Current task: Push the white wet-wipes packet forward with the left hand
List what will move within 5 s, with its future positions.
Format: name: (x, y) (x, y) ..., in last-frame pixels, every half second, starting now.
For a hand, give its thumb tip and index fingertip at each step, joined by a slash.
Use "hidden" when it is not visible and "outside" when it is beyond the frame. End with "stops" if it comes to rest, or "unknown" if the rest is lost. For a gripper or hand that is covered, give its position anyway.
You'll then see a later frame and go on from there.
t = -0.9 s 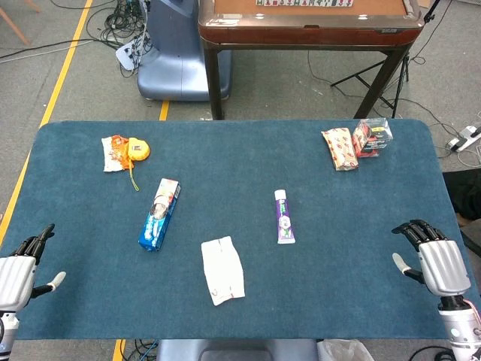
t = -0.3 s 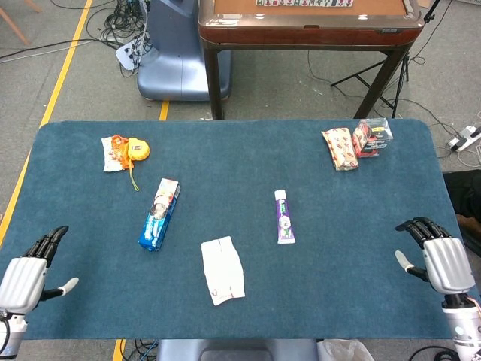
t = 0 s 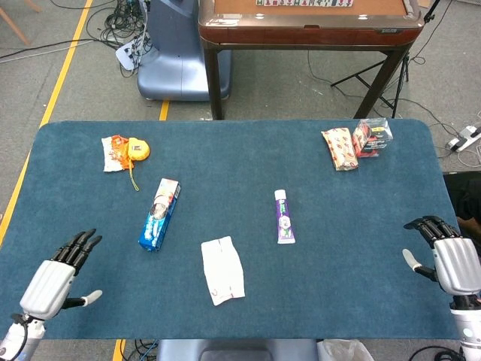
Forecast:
white wet-wipes packet: (223, 271) (223, 271) (223, 271) (223, 271) (223, 271) (223, 271) (223, 271) (223, 271) (223, 271) (224, 266) (225, 258)
left robot hand: (101, 293)/(101, 237) (132, 307)/(149, 254) (160, 312)/(183, 262) (180, 312)/(204, 263) (198, 311)/(224, 265) (210, 311)/(237, 266) (219, 311)/(245, 266) (222, 307)/(248, 262) (221, 303)/(246, 256) (216, 296)/(241, 248) (213, 286)/(237, 238)
right robot hand: (404, 250)/(404, 226) (425, 254)/(427, 229) (458, 262)/(462, 235) outside outside outside outside outside outside outside outside

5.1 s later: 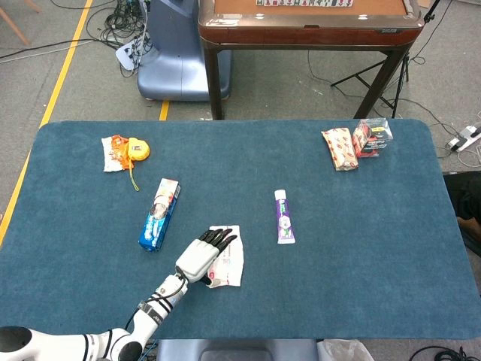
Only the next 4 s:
white wet-wipes packet: (225, 256) (228, 247) (231, 242) (232, 238) (233, 234) (235, 230) stops
left robot hand: (213, 284)/(237, 236) (214, 274)/(234, 226) (218, 269)/(240, 221) (218, 263)/(239, 216) (218, 257)/(237, 210) (217, 250)/(234, 203) (212, 245)/(223, 199) (186, 250)/(197, 202) (156, 262)/(167, 211)

